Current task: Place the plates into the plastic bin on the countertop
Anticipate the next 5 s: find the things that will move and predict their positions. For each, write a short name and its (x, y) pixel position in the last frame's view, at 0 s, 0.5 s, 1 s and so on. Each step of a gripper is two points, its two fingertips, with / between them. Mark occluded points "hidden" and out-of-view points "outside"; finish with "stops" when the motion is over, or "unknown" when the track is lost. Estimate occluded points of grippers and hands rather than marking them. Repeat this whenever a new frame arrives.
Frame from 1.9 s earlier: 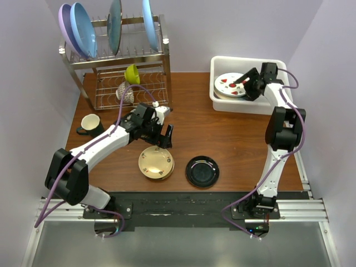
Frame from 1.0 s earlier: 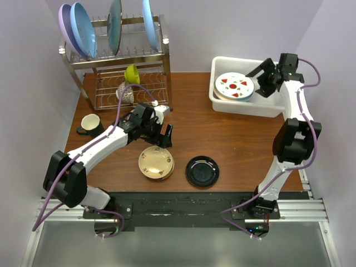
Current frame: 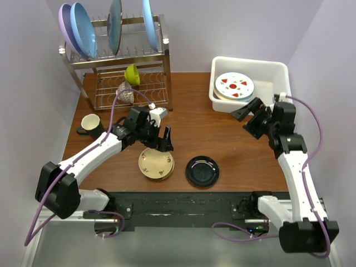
black plate: (202, 171) (202, 171) (202, 171) (202, 171) (202, 171) (201, 171) (201, 171) (203, 170) (204, 170) (203, 171) (201, 164)
robot's left gripper: (158, 143)/(173, 149) (161, 149)/(175, 154) (163, 149)/(176, 154) (172, 158)/(185, 162) (179, 165)/(192, 170) (184, 170)/(197, 175) (186, 171)/(198, 176) (188, 172)/(201, 178) (187, 172)/(200, 178) (185, 160)/(200, 168) (179, 149)/(195, 158)
robot's right gripper: (232, 113)/(243, 125) (216, 145)/(227, 157) (210, 154)/(222, 165) (212, 165)/(222, 176) (210, 167)/(218, 177) (208, 168)/(215, 176) (207, 170)/(212, 176) (208, 173)/(211, 176) (209, 172)/(210, 173) (209, 172)/(210, 173) (207, 165)/(208, 166)

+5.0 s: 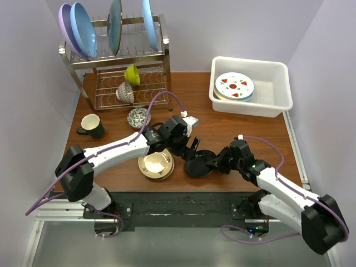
black plate: (200, 164) (189, 140) (184, 122) (192, 107) (210, 92) (218, 89) (226, 88) (230, 86) stops
robot's left gripper: (178, 148)/(194, 157) (158, 134)/(176, 142) (155, 130)/(173, 138) (155, 129)/(173, 137) (156, 133)/(174, 141) (158, 134)/(175, 142) (159, 135)/(175, 143) (159, 135)/(175, 144) (159, 137)/(175, 145) (159, 139)/(175, 148) (159, 140)/(175, 148)
robot's right gripper: (207, 164)/(208, 165) (196, 141)/(197, 142) (189, 123)/(190, 123) (199, 108)/(200, 109) (217, 93)/(218, 94) (225, 91)/(225, 92) (233, 89)/(234, 91) (238, 88)/(238, 89) (238, 88)/(239, 89) (238, 89)/(240, 92) (237, 82)/(243, 96)

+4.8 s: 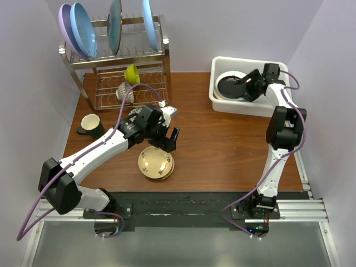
cream floral plate: (155, 162) (155, 162) (155, 162) (155, 162) (155, 162) (155, 162) (155, 162) (159, 162) (160, 161) (162, 158) (165, 156)
robot's left gripper: (159, 140)/(175, 148) (159, 143)/(175, 151) (159, 143)/(174, 151) (157, 143)/(173, 150) (147, 142)/(163, 145) (136, 148)/(151, 147) (137, 153)/(148, 152) (144, 157)/(144, 156) (144, 156)/(144, 156) (146, 152)/(146, 152) (149, 150)/(149, 150)
robot's right gripper: (236, 84)/(242, 96) (241, 74)/(248, 88) (242, 73)/(249, 88) (216, 83)/(228, 94) (200, 104)/(214, 112) (184, 135)/(198, 139) (178, 151)/(192, 154) (179, 152)/(193, 156) (181, 155)/(195, 159) (180, 159)/(193, 164) (178, 157)/(190, 162)

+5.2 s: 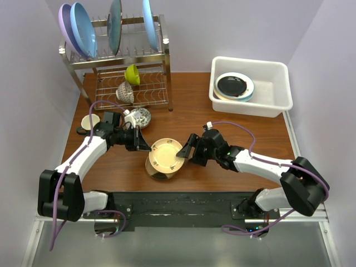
cream floral plate: (166, 156) (170, 156) (169, 158) (170, 159) (176, 152) (186, 138) (197, 113) (210, 96) (224, 88) (230, 83) (232, 81)
robot's left gripper: (151, 149)/(151, 149) (154, 149)/(154, 149) (152, 150)/(154, 149) (149, 151)/(159, 150) (145, 146)/(157, 146) stops
robot's right gripper: (177, 155)/(188, 160) (175, 155)/(181, 157) (174, 155)/(175, 156) (176, 158)/(176, 159) (181, 159)/(182, 159) (193, 140)/(193, 140) (205, 114)/(206, 115) (218, 98)/(219, 98) (232, 90)/(232, 91) (235, 87)/(235, 88) (237, 86)/(237, 87)

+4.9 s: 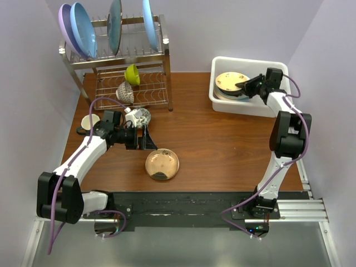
robot's left gripper: (145, 148)/(157, 148) (144, 149)/(157, 149) (144, 149)/(157, 149) (144, 149)/(157, 149) (144, 150)/(157, 150) (144, 152)/(156, 152) (143, 152)/(155, 152) (141, 157)/(150, 156) (144, 160)/(149, 159) (148, 162)/(152, 162) (152, 164)/(156, 164)
robot's right gripper: (237, 86)/(237, 86) (238, 86)/(238, 87) (238, 84)/(238, 85) (234, 80)/(238, 91) (235, 78)/(240, 92) (237, 74)/(242, 88) (221, 84)/(230, 97) (198, 115)/(208, 125) (191, 137)/(203, 145) (191, 142)/(202, 150) (183, 152)/(195, 158)

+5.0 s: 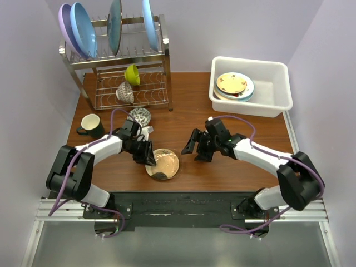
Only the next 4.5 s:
clear pinkish plate: (165, 164) (166, 164) (165, 164) (166, 162) (170, 160) (184, 152) (197, 139) (206, 120) (217, 102) (227, 89)
robot's left gripper: (152, 164)/(156, 164) (152, 164)/(156, 164) (152, 164)/(156, 164) (151, 162)/(164, 162) (150, 160)/(164, 160) (152, 153)/(165, 154) stops
robot's right gripper: (182, 153)/(194, 159) (174, 163)/(182, 166) (177, 164)/(177, 164) (178, 164)/(178, 164) (182, 161)/(182, 161) (194, 155)/(194, 155) (208, 141)/(209, 141) (215, 125)/(215, 126) (225, 109)/(225, 109) (237, 96)/(237, 96)

